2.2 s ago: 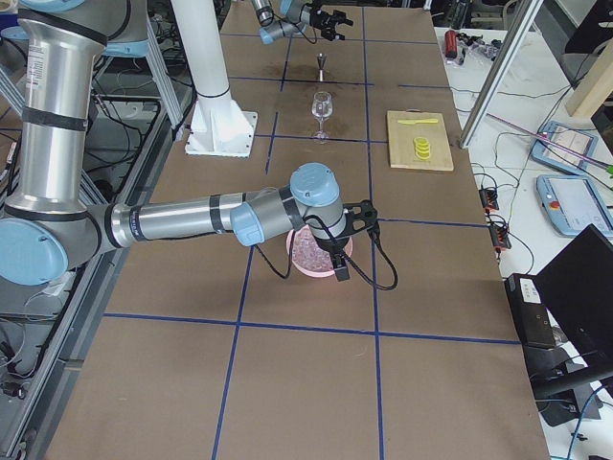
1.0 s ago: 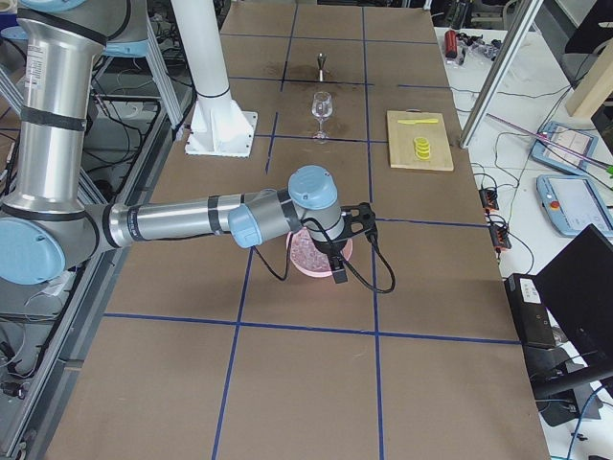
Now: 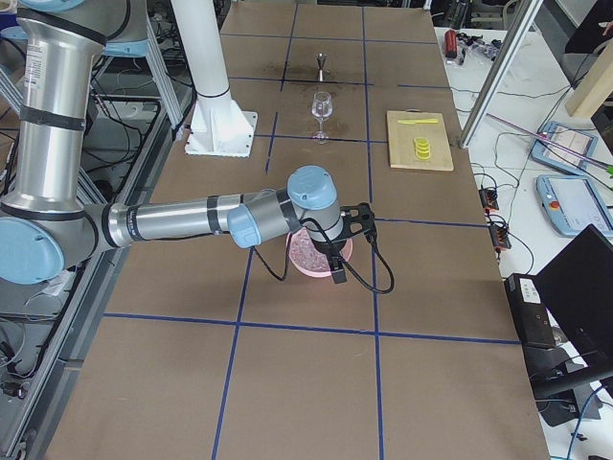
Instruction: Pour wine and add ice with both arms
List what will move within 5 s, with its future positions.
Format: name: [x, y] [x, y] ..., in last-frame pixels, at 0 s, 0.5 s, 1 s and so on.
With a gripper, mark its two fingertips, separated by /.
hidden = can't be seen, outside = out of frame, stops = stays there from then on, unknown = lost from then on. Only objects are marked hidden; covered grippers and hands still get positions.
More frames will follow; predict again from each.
clear ice cube: [319, 247] [319, 247] [319, 247] [319, 247] [319, 247] [319, 247] [319, 247] [327, 228] [335, 187] [339, 136] [334, 117]
robot's right gripper: [334, 246]/[341, 277] [337, 237]/[342, 267] [335, 215]/[336, 241] [324, 224]/[326, 248] [320, 236]/[322, 252] [318, 242]/[320, 255] [318, 244]/[319, 250] [325, 227]/[326, 232] [341, 182]/[342, 187] [341, 131]/[341, 135] [332, 101]/[332, 105]

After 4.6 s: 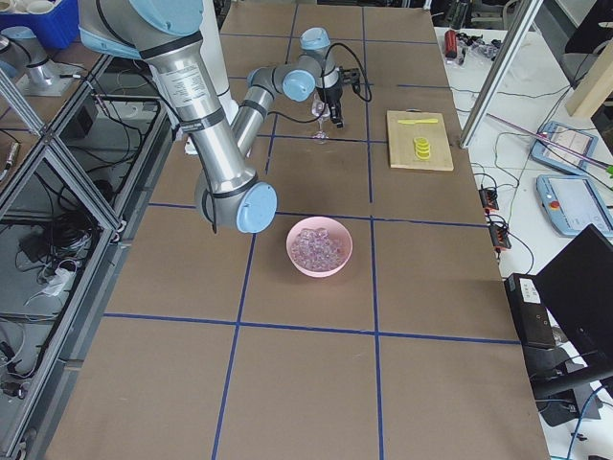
clear ice cube: [340, 126] [333, 115] [326, 103] [322, 97] [321, 98] [321, 99] [321, 105] [322, 111] stops
robot's right gripper: [340, 123]/[340, 127] [330, 98]/[330, 101] [326, 93]/[325, 96] [321, 95]/[321, 98] [321, 94]/[320, 99] [321, 93]/[320, 98] [323, 90]/[323, 100] [335, 110]/[340, 124] [349, 158]/[359, 174] [342, 234]/[356, 258] [318, 283]/[325, 312]

